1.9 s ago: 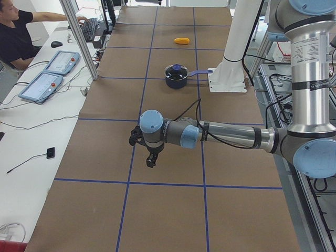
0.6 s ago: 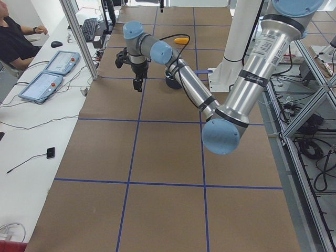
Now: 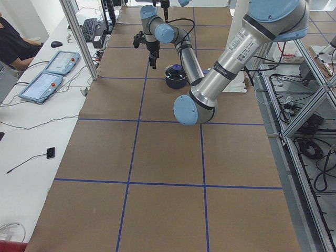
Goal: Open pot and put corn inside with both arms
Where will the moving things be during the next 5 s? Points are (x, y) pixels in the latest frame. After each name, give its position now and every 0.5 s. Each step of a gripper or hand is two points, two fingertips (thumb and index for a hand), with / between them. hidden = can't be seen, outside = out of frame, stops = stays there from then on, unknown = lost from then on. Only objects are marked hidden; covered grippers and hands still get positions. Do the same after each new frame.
glass lid with blue knob: (176, 71) (176, 71) (176, 71) (176, 71) (176, 71) (176, 71) (176, 71) (176, 71) (174, 71) (170, 69) (166, 67)
left gripper: (154, 69)/(152, 66) (160, 64)/(158, 60) (164, 65)/(162, 62) (167, 66)/(165, 63) (168, 67)/(167, 64) (170, 68)/(169, 65) (172, 69)/(170, 66) (174, 69)/(172, 66) (173, 68)/(171, 65) (169, 67)/(168, 64) (165, 65)/(164, 62)
right gripper: (167, 22)/(166, 19) (173, 28)/(172, 26) (177, 31)/(176, 29) (179, 33)/(178, 31) (180, 36)/(180, 34) (181, 38)/(181, 36) (181, 40)/(181, 37) (181, 40)/(180, 38) stops
person's hand: (40, 44)/(43, 46) (40, 44)/(43, 46) (39, 38)/(38, 41) (31, 29)/(28, 31) (21, 20)/(18, 20) (11, 10)/(7, 8) (8, 6)/(4, 4) stops

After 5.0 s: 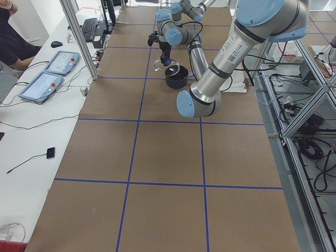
glass lid with blue knob: (166, 67) (162, 70) (160, 72) (159, 74) (160, 83) (160, 95) (160, 110) (162, 124) (164, 134) (161, 131) (156, 130)
yellow corn cob: hidden hidden hidden hidden hidden hidden (173, 48) (177, 56) (181, 63) (181, 67) (177, 74)
left gripper: (165, 65)/(164, 62) (160, 68)/(159, 65) (158, 70)/(156, 67) (158, 72)/(155, 68) (158, 81)/(155, 77) (158, 93)/(155, 90) (157, 108)/(155, 104) (158, 123)/(157, 118) (159, 133)/(159, 128) (156, 130)/(155, 125) (151, 129)/(150, 124)
right gripper: (180, 42)/(180, 40) (183, 42)/(182, 40) (184, 42)/(184, 40) (185, 42)/(184, 40) (182, 44)/(181, 41) (178, 46)/(177, 43) (177, 51)/(177, 48) (182, 58)/(181, 56) (185, 65)/(184, 63) stops
person's hand: (7, 4)/(4, 3) (8, 4)/(4, 3) (20, 16)/(18, 16) (38, 36)/(40, 37) (43, 43)/(46, 45) (41, 44)/(44, 46) stops

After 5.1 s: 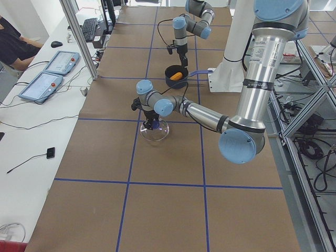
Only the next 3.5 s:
left gripper: (149, 129)/(149, 124) (147, 129)/(146, 125) (142, 130)/(142, 125) (136, 135)/(136, 130) (135, 152)/(136, 147) (134, 169)/(136, 164) (132, 172)/(134, 167) (130, 174)/(133, 170)
right gripper: (186, 67)/(184, 65) (179, 64)/(177, 61) (170, 58)/(169, 56) (158, 47)/(158, 45) (149, 30)/(149, 29) (141, 14)/(141, 13) outside outside

